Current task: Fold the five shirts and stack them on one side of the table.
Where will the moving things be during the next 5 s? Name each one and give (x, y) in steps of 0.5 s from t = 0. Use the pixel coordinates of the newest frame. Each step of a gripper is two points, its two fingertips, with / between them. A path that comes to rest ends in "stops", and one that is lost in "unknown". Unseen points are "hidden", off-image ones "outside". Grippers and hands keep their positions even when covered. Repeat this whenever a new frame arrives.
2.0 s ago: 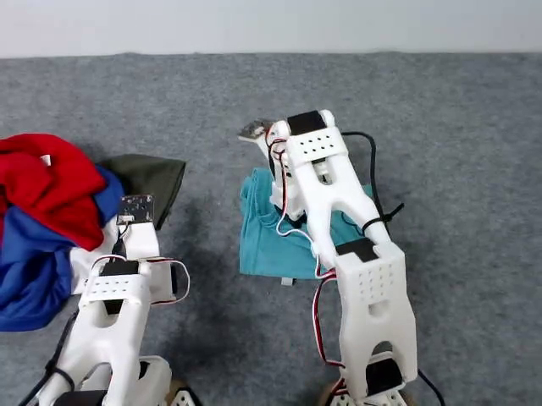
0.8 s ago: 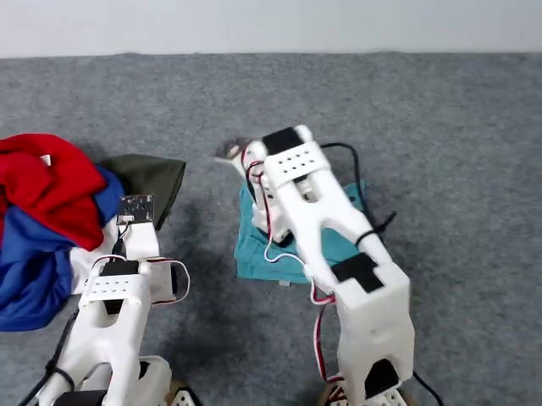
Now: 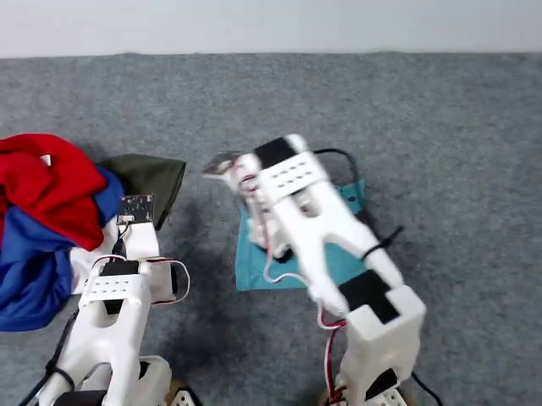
teal printed shirt: (302, 234) (302, 235) (303, 235) (306, 232) (308, 229) (309, 226) (307, 223) (307, 223) (307, 224) (313, 222) (341, 208)
right gripper: (279, 256)/(286, 250) (314, 231)/(321, 225) (337, 201)/(344, 196) (308, 197)/(314, 192) (278, 193)/(285, 188) (264, 184)/(270, 179) (271, 166)/(278, 162) (328, 206)/(340, 201) (335, 227)/(363, 217) (348, 235)/(384, 224) (382, 194)/(400, 192)

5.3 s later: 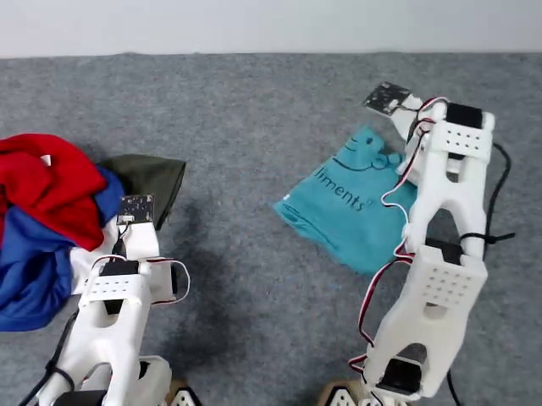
teal printed shirt: (357, 200) (357, 193) (357, 190) (357, 190) (401, 202) (475, 220) (506, 231) (513, 236) (510, 236) (506, 238) (501, 240)
right gripper: (402, 169)/(409, 173) (385, 166)/(406, 167) (357, 184)/(401, 188) (357, 195)/(396, 201) (413, 206)/(440, 212) (505, 216)/(518, 221) (531, 230)/(539, 233) (526, 237)/(532, 240) (509, 239)/(516, 242) (495, 232)/(502, 234) (483, 208)/(490, 210)

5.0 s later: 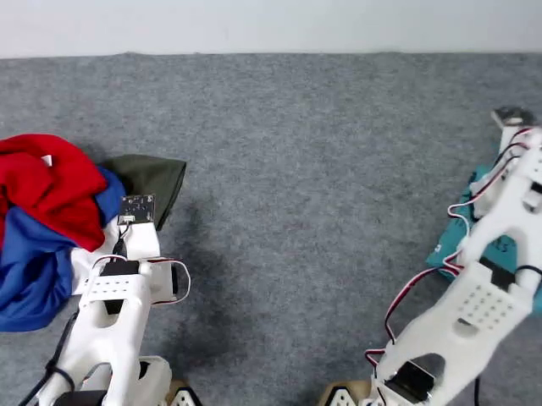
red printed shirt: (47, 184) (47, 184) (47, 184) (47, 184) (47, 184) (47, 185) (49, 185) (50, 184) (87, 185) (181, 193) (245, 215)
left gripper: (147, 247)/(158, 248) (147, 247)/(158, 248) (147, 247)/(158, 248) (153, 246)/(163, 247) (141, 222)/(157, 227) (104, 185)/(131, 193) (66, 177)/(98, 186) (63, 167)/(78, 172) (118, 155)/(125, 159) (247, 163)/(252, 169) (356, 224)/(361, 237)
right gripper: (483, 208)/(490, 210) (447, 209)/(455, 210) (449, 211)/(471, 213) (454, 219)/(474, 220) (452, 230)/(471, 230) (444, 241)/(461, 239) (441, 244)/(458, 242) stops

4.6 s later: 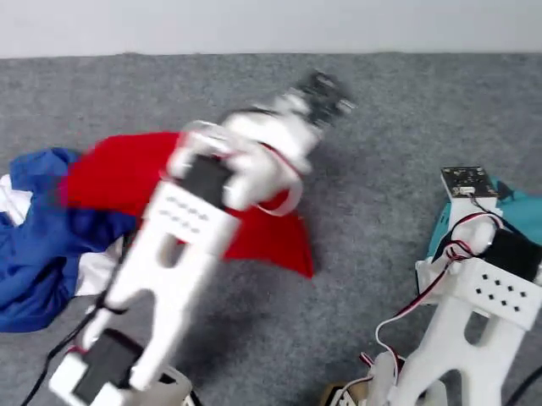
red printed shirt: (200, 195) (246, 215) (251, 218) stops
left gripper: (273, 165)/(278, 171) (330, 213)/(340, 226) (203, 156)/(237, 174) (167, 173)/(202, 187) (130, 190)/(168, 199) (120, 185)/(152, 192) (117, 175)/(142, 180) (129, 197)/(161, 205) (150, 199)/(164, 203) (156, 191)/(165, 194) (158, 180)/(166, 183)
right gripper: (440, 245)/(457, 243) (440, 245)/(457, 243) (440, 245)/(457, 243) (440, 245)/(457, 243) (440, 245)/(457, 243) (414, 246)/(430, 241) (380, 247)/(395, 239) (372, 250)/(386, 241) stops

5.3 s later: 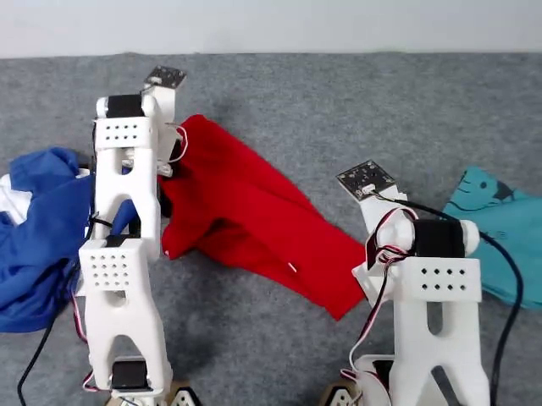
red printed shirt: (254, 217) (257, 219) (256, 218) (235, 209) (229, 206) (227, 206) (223, 206) (224, 206) (227, 206) (241, 211) (246, 220)
left gripper: (159, 173)/(167, 176) (177, 184)/(187, 187) (171, 180)/(179, 182) (120, 174)/(128, 175) (108, 175)/(117, 176) (103, 177)/(112, 178) (97, 178)/(105, 179) (97, 167)/(106, 168) (99, 153)/(107, 154) (111, 130)/(119, 132) (133, 162)/(141, 164)
right gripper: (371, 250)/(385, 241) (371, 250)/(385, 241) (371, 250)/(385, 241) (340, 271)/(358, 259) (281, 287)/(303, 261) (271, 287)/(288, 265) (274, 284)/(284, 271) (289, 255)/(297, 246) (306, 220)/(313, 213) (337, 196)/(346, 189) (339, 209)/(350, 200)

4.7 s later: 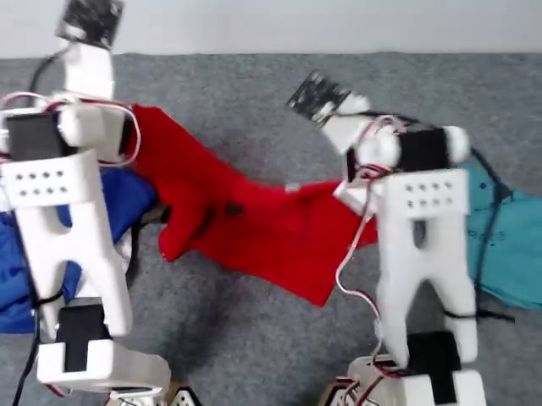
red printed shirt: (247, 214) (246, 222) (246, 222) (246, 222) (246, 221) (252, 214) (262, 186) (260, 141) (251, 128) (248, 144) (253, 155)
left gripper: (117, 120)/(125, 122) (138, 176)/(147, 178) (138, 176)/(147, 178) (138, 176)/(147, 178) (138, 176)/(147, 178) (136, 163)/(145, 165) (122, 111)/(131, 114) (87, 43)/(98, 44) (77, 19)/(88, 21) (75, 23)/(86, 24) (24, 30)/(35, 30)
right gripper: (351, 188)/(360, 181) (335, 217)/(348, 205) (332, 223)/(354, 203) (333, 231)/(353, 210) (328, 225)/(340, 212) (339, 192)/(346, 185) (366, 129)/(375, 122) (401, 84)/(411, 76) (420, 90)/(430, 82) (425, 122)/(434, 114) (484, 126)/(495, 118)

